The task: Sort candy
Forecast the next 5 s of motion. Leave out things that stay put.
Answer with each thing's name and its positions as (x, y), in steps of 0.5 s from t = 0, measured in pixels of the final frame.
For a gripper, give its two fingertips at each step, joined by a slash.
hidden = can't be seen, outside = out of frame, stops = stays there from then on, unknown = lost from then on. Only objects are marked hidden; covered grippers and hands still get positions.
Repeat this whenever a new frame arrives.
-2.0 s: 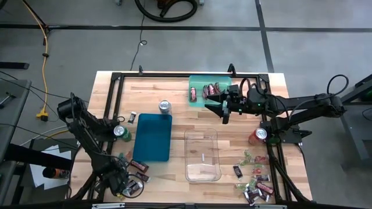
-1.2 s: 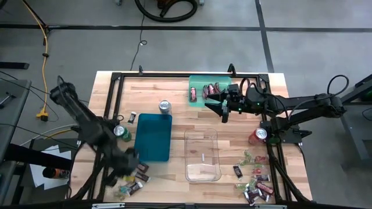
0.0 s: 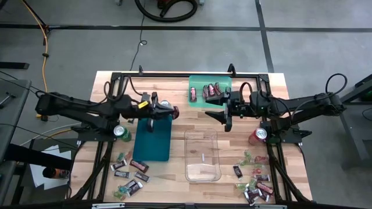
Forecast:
red-brown candy bar: (176, 113) (191, 96) (206, 82) (198, 95) stops
robot's left gripper: (173, 111)/(173, 111) (189, 94)/(189, 94) (204, 82)/(204, 82) (197, 92)/(197, 92) (200, 93)/(201, 93) (200, 85)/(205, 86) (182, 99)/(181, 105) (169, 107)/(169, 114) (168, 105)/(167, 112) (168, 105)/(168, 113) (168, 101)/(168, 109)
robot's right gripper: (205, 112)/(206, 102) (207, 108)/(207, 98) (211, 101)/(212, 91) (211, 99)/(212, 90) (211, 100)/(212, 90) (214, 99)/(215, 89) (218, 106)/(219, 96) (218, 109)/(218, 100) (205, 123)/(203, 113) (238, 167)/(239, 157) (260, 189)/(267, 182)

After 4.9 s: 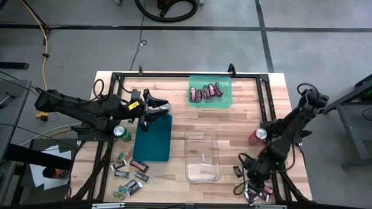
red-brown candy bar: (265, 188) (265, 188) (265, 188) hidden hidden (206, 106) (211, 99) (217, 96) (224, 92) (226, 93) hidden
robot's right gripper: (258, 189)/(264, 181) (261, 189)/(267, 182) (261, 188)/(265, 184) (259, 191)/(260, 190) (204, 128)/(204, 127) (210, 107)/(210, 106) (217, 80)/(218, 80) (224, 83)/(225, 82) (221, 89)/(223, 88) (218, 88)/(225, 84) (205, 100)/(207, 93)

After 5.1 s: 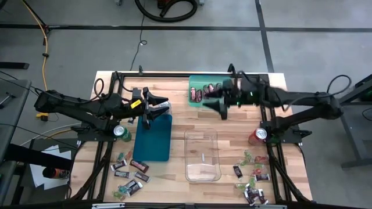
red-brown candy bar: (139, 165) (139, 165) (139, 165) (139, 165) (139, 165) (139, 166) (146, 154) (162, 122) (180, 111) (193, 91) (206, 70)
robot's left gripper: (168, 100)/(169, 107) (168, 100)/(169, 107) (151, 141)/(149, 150) (135, 168)/(131, 175) (138, 158)/(135, 164) (139, 161)/(135, 167) (132, 171)/(132, 172) (159, 123)/(159, 123) (178, 113)/(178, 113) (181, 96)/(181, 96) (202, 68)/(202, 68)
robot's right gripper: (202, 106)/(204, 98) (199, 114)/(200, 104) (199, 114)/(200, 103) (199, 111)/(201, 101) (199, 111)/(201, 101) (199, 111)/(201, 101) (199, 111)/(201, 101) (199, 110)/(201, 100) (200, 110)/(201, 100) (204, 104)/(205, 93) (216, 92)/(219, 81)

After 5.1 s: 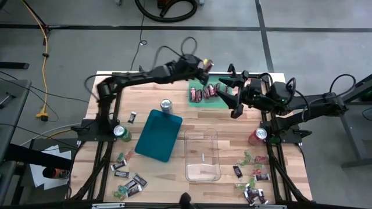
red-brown candy bar: (208, 66) (206, 95) stops
dark chocolate bar with silver ends: (238, 171) (238, 171) (238, 171) (238, 171) (238, 171) (238, 171) (238, 171) hidden hidden (230, 131) (207, 131)
robot's left gripper: (205, 72)/(205, 72) (202, 97)/(202, 97) (200, 95)/(204, 97) (195, 77)/(200, 82) (181, 117)/(182, 124) (176, 112)/(177, 121) (171, 100)/(174, 109) (172, 99)/(175, 107) (172, 99)/(175, 107) (166, 94)/(169, 103) (161, 91)/(163, 99)
robot's right gripper: (216, 91)/(219, 80) (216, 92)/(218, 81) (216, 92)/(218, 81) (217, 92)/(219, 81) (214, 102)/(214, 92) (215, 123)/(215, 115) (238, 170)/(243, 164) (239, 178)/(246, 173) (240, 177)/(243, 174) (235, 145)/(235, 145) (192, 130)/(192, 130)

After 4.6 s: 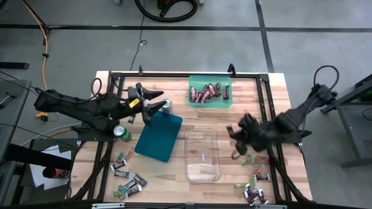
dark chocolate bar with silver ends: (230, 131) (201, 131) (171, 132) (158, 136) (159, 140) stops
robot's left gripper: (164, 93)/(166, 101) (161, 91)/(163, 99) (160, 90)/(162, 98) (160, 90)/(162, 98) (160, 90)/(162, 98) (162, 94)/(164, 102) (132, 80)/(139, 82) (129, 111)/(135, 112) (129, 116)/(135, 117) (137, 111)/(137, 111) (149, 89)/(149, 89)
robot's right gripper: (230, 135)/(230, 135) (182, 130)/(182, 130) (165, 132)/(165, 132) (163, 135)/(164, 131) (179, 126)/(180, 117) (210, 122)/(213, 115) (213, 120)/(216, 114) stops

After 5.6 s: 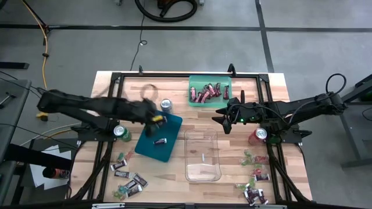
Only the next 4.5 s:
dark chocolate bar with silver ends: (163, 120) hidden hidden (161, 136) stops
dark chocolate bar with silver ends: (262, 177) (262, 177) (262, 177) (262, 177) (262, 177) hidden hidden (260, 171) (259, 167) (259, 156)
robot's left gripper: (163, 120)/(163, 120) (163, 132)/(163, 132) (164, 134)/(164, 134) (163, 127)/(164, 134) (169, 107)/(171, 115) (166, 100)/(168, 108) stops
robot's right gripper: (212, 118)/(216, 112) (212, 118)/(215, 112) (212, 118)/(215, 112) (212, 119)/(215, 113) (225, 150)/(225, 144) (253, 200)/(257, 192) (253, 196)/(255, 187) (253, 192)/(255, 184) (255, 187)/(255, 187) (252, 174)/(252, 174)

